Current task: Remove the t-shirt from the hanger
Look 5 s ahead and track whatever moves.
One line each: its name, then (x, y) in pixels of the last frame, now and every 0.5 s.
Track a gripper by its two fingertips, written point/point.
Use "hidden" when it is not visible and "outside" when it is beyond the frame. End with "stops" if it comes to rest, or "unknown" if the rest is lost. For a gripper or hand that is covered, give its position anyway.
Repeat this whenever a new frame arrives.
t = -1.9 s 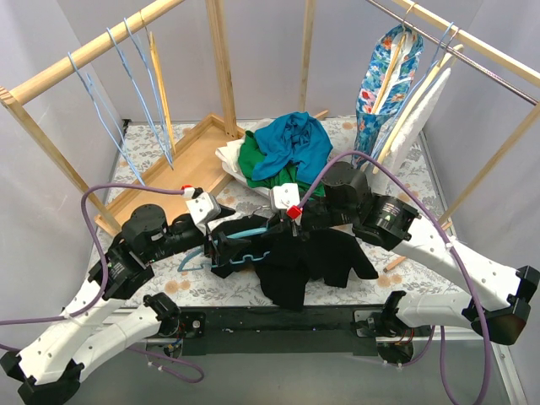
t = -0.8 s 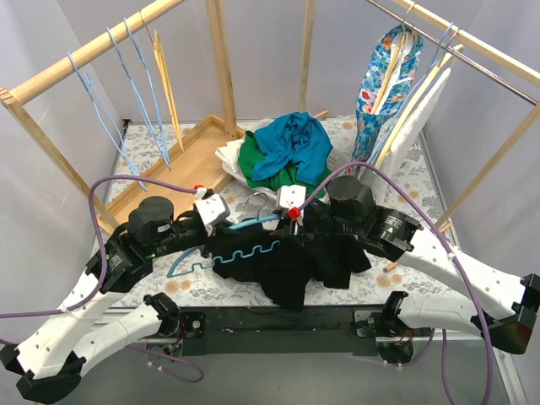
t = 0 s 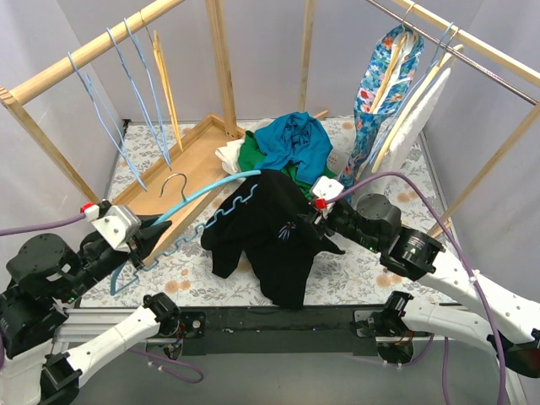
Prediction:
black t-shirt: (272, 233) (280, 245) stops
teal plastic hanger: (190, 219) (194, 234) (175, 227) (189, 238) (201, 250) (204, 251) (217, 224) (211, 149) (205, 74) (185, 65) (155, 57)
robot's left gripper: (168, 216)/(172, 219) (181, 225)/(184, 229) (148, 224)/(152, 227) (168, 238)/(171, 242) (179, 247)/(181, 252) (175, 249)/(178, 255) (96, 202)/(139, 214) (79, 199)/(124, 196) (86, 198)/(129, 195) (91, 198)/(133, 195) (95, 198)/(136, 196)
robot's right gripper: (298, 214)/(310, 196) (289, 218)/(300, 199) (280, 218)/(289, 197) (276, 213)/(279, 181) (264, 244)/(258, 218) (263, 234)/(263, 231) (273, 223)/(273, 220) (277, 173)/(278, 171) (248, 98)/(250, 96) (231, 86)/(233, 84) (208, 91)/(210, 89)

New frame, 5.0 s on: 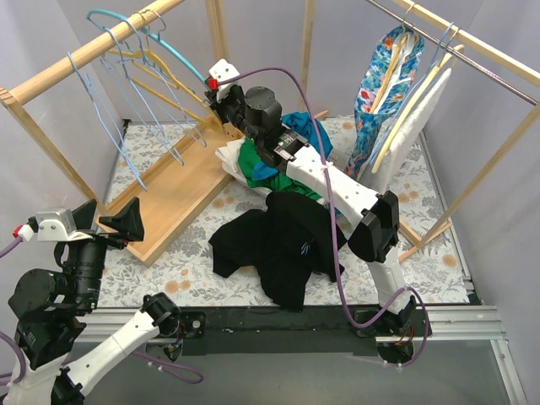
teal plastic hanger: (152, 56) (145, 56) (143, 55) (145, 52) (142, 52) (137, 53) (126, 60) (114, 68) (117, 70) (128, 69) (125, 73)
yellow hanger: (160, 84) (153, 85) (149, 84) (147, 81) (145, 79) (143, 78) (132, 84) (118, 94) (124, 99) (138, 101) (135, 102)
blue wire hanger: (110, 127) (113, 124) (114, 122) (114, 119) (111, 117) (107, 116) (107, 116) (109, 118) stops
blue wire hanger: (143, 105) (140, 102) (140, 102) (141, 104) (140, 103) (138, 101) (134, 103) (130, 107) stops
blue wire hanger: (156, 94) (154, 92) (152, 92) (152, 93) (151, 92) (150, 91) (144, 96) (136, 104) stops
robot's left gripper: (95, 198)/(136, 196) (93, 202)/(133, 200) (98, 203)/(137, 201) (103, 203)/(140, 202) (105, 204)/(142, 204) (105, 205)/(142, 205) stops
robot's right gripper: (208, 91)/(209, 89) (200, 91)/(202, 89) (198, 85)/(200, 83) (199, 87)/(201, 85) (196, 86)/(198, 84) (192, 90)/(194, 88) (184, 96)/(186, 94) (172, 107)/(173, 105) (173, 105)/(175, 103) (191, 105)/(193, 103) (191, 108)/(193, 106)

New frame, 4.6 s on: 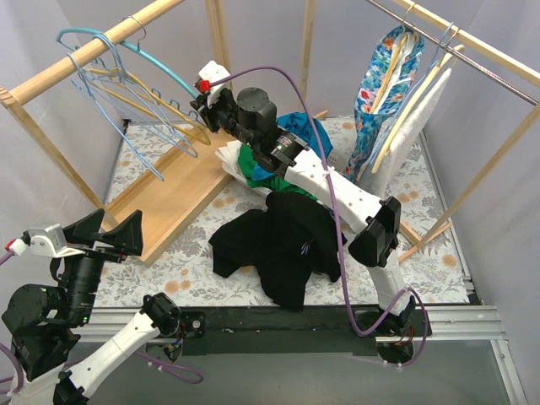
teal plastic hanger: (131, 69) (124, 74) (117, 79) (122, 74) (129, 66) (119, 71) (107, 79) (113, 73) (118, 66) (123, 70) (134, 79)
yellow hanger: (141, 101) (133, 102) (125, 102) (126, 102) (130, 100) (125, 102) (117, 105) (120, 100) (115, 98) (118, 100) (131, 103)
blue wire hanger: (116, 123) (111, 120) (106, 117) (104, 118) (104, 118) (107, 117) (108, 120) (115, 121) stops
blue wire hanger: (135, 108) (130, 108) (125, 108) (126, 107) (127, 106) (125, 107) (122, 110) (127, 109) stops
blue wire hanger: (138, 107) (133, 107) (129, 106) (129, 105) (131, 104) (129, 106) (126, 109) (130, 108) stops
robot's right gripper: (192, 102)/(194, 100) (190, 107)/(192, 105) (180, 104)/(182, 102) (186, 97)/(188, 95) (191, 94)/(192, 93) (182, 100)/(183, 98) (173, 106)/(174, 104) (174, 103)/(176, 101) (175, 101)/(177, 99) (176, 103)/(178, 101) (182, 110)/(184, 108)

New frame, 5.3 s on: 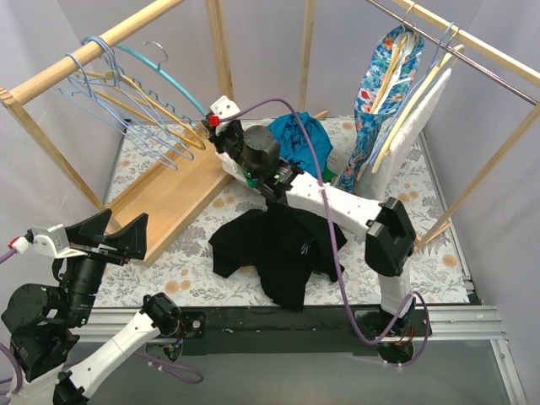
teal plastic hanger: (152, 82) (208, 101) (243, 152) (233, 164) (227, 157) (221, 150) (218, 144) (221, 147) (224, 152) (229, 157) (234, 171)
blue wire hanger: (116, 121) (111, 125) (108, 127) (108, 128) (106, 128) (104, 129) (104, 128) (110, 126) (117, 121) (109, 122) (111, 123)
robot's left gripper: (110, 209)/(145, 212) (139, 190)/(174, 201) (212, 172)/(238, 184) (245, 164)/(265, 168) (259, 161)/(260, 162) (258, 164)/(260, 164) (258, 167)/(260, 167) (258, 169)/(259, 170) (259, 171)/(260, 171) (260, 172)/(261, 172) (252, 170)/(257, 171)
robot's right gripper: (205, 118)/(207, 116) (261, 138)/(263, 136) (294, 179)/(296, 177) (282, 191)/(284, 189) (275, 196)/(276, 193) (294, 201)/(302, 191) (286, 233)/(293, 221) (282, 233)/(289, 222) (279, 230)/(285, 220) (275, 225)/(277, 221) (282, 223)/(284, 220)

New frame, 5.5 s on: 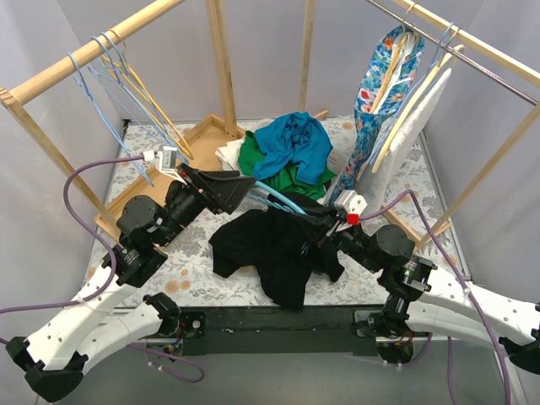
teal plastic hanger: (240, 185) (245, 188) (253, 193) (258, 190) (262, 187) (266, 183) (252, 181) (242, 177) (239, 176) (239, 173) (244, 172)
yellow hanger: (148, 106) (148, 105) (150, 105) (148, 103) (146, 101) (144, 99) stops
blue wire hanger: (112, 125) (109, 127) (110, 127) (109, 123) (108, 119) (107, 115) (106, 117) (108, 114) (111, 117) stops
blue wire hanger: (135, 111) (133, 112) (135, 111) (134, 109) (132, 107) (131, 105) (128, 104) (127, 103) (128, 104) stops
blue wire hanger: (140, 109) (139, 110) (140, 109) (139, 107) (138, 105) (137, 103) stops
robot's left gripper: (238, 172)/(253, 176) (235, 178)/(251, 183) (252, 187)/(266, 189) (267, 199)/(280, 196) (289, 200)/(290, 199) (292, 197)/(293, 197) (283, 199)/(284, 199) (274, 194)/(275, 194) (271, 194)/(272, 193) (269, 193)/(270, 193) (261, 193)/(272, 191)
robot's right gripper: (293, 210)/(296, 207) (295, 203)/(298, 201) (301, 215)/(303, 212) (302, 226)/(304, 223) (303, 240)/(305, 237) (306, 237)/(308, 234) (303, 232)/(310, 225) (290, 242)/(297, 233) (276, 236)/(286, 222) (279, 228)/(279, 227) (284, 227)/(285, 225)

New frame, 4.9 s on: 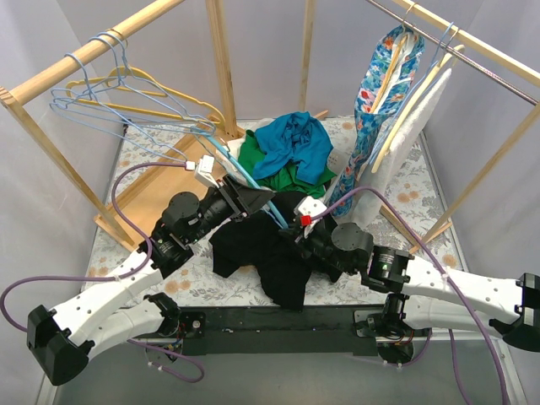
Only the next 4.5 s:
black t-shirt: (280, 246) (280, 246) (280, 246) (280, 246) (280, 246) (280, 246) (280, 246) (280, 246) (279, 249) (276, 257)
teal plastic hanger: (239, 170) (257, 170) (263, 149) (234, 118) (193, 93) (153, 77) (154, 85) stops
robot's left gripper: (265, 194)/(272, 191) (252, 194)/(268, 194) (205, 212)/(221, 219) (155, 216)/(173, 219) (146, 218)/(165, 219) (146, 219)/(165, 220) (145, 219)/(164, 220) (153, 216)/(176, 216) (191, 215)/(219, 213) (195, 215)/(222, 213)
robot's right gripper: (281, 227)/(282, 226) (289, 223)/(290, 222) (290, 210)/(292, 209) (271, 177)/(273, 176) (244, 137)/(245, 136) (209, 122)/(210, 121) (204, 125)/(206, 123) (257, 150)/(275, 131) (295, 219)/(312, 204) (274, 257)/(289, 236)

